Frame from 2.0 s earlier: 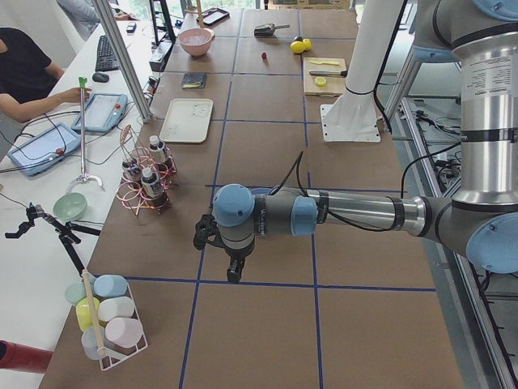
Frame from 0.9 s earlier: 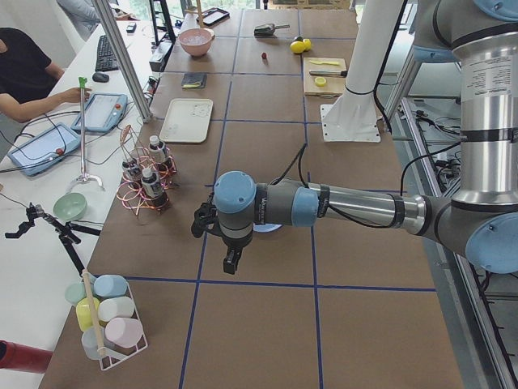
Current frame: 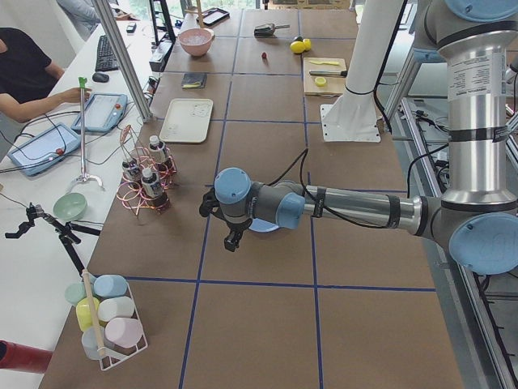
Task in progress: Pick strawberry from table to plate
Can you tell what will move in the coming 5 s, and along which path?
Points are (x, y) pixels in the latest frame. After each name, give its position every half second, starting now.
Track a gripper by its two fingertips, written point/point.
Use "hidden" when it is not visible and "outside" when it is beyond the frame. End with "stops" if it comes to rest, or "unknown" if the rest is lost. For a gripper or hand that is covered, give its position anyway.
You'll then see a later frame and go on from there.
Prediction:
blue plate: (262, 210) (262, 210) (262, 210) (262, 210) (262, 210) (260, 195) (258, 167) (265, 142) (272, 120) (271, 115) (269, 117)
robot's left gripper: (236, 246)/(248, 222) (244, 237)/(253, 215) (250, 240)/(258, 219) (250, 240)/(259, 222) (250, 237)/(257, 222) (252, 227)/(253, 224) (250, 186)/(250, 184) (268, 136)/(268, 135) (275, 129)/(275, 128) (269, 132)/(269, 131) (268, 133)/(268, 131)
robot's right gripper: (266, 14)/(264, 9) (266, 16)/(263, 12) (265, 16)/(262, 12) (265, 17)/(262, 13) (265, 17)/(262, 13) (266, 18)/(262, 14) (265, 19)/(262, 15) (265, 21)/(262, 16) stops

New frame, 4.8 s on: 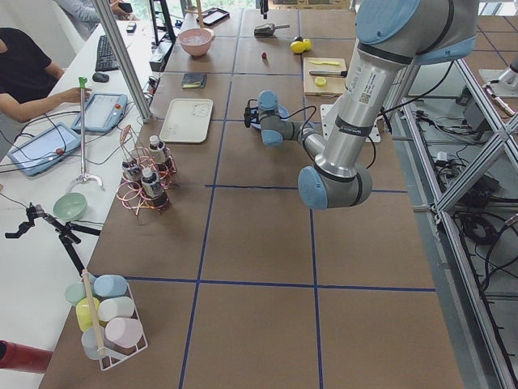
red strawberry: (264, 56) (264, 56) (264, 56) (264, 56) (264, 56) (264, 59) (265, 65) (265, 70) hidden hidden hidden
robot's left gripper: (268, 133)/(268, 131) (268, 134)/(268, 129) (268, 134)/(268, 120) (269, 134)/(269, 117) (267, 134)/(267, 117) (267, 133)/(267, 116) (267, 130)/(267, 112) (269, 136)/(270, 118) (263, 151)/(266, 132) (265, 160)/(266, 141) (265, 162)/(267, 143)
robot's right gripper: (265, 23)/(263, 19) (266, 28)/(264, 24) (266, 48)/(264, 41) (263, 58)/(262, 51) (265, 62)/(264, 55) (263, 63)/(263, 60) (262, 61)/(262, 59) (269, 86)/(271, 84) (268, 109)/(271, 107) (267, 119)/(270, 116) (267, 121)/(270, 118)

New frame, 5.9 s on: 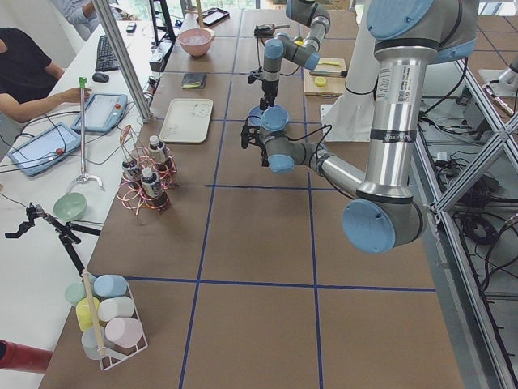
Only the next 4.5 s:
robot's left gripper: (264, 163)/(265, 144) (255, 180)/(260, 160) (240, 211)/(251, 192) (223, 240)/(239, 219) (227, 263)/(242, 239) (245, 272)/(256, 245) (250, 270)/(258, 242) (251, 271)/(256, 243) (252, 271)/(257, 242) (252, 265)/(257, 237)
robot's right gripper: (265, 115)/(271, 107) (264, 73)/(268, 66) (261, 40)/(261, 32) (262, 20)/(259, 13) (264, 14)/(262, 8) (267, 15)/(265, 9) (269, 17)/(267, 11) stops

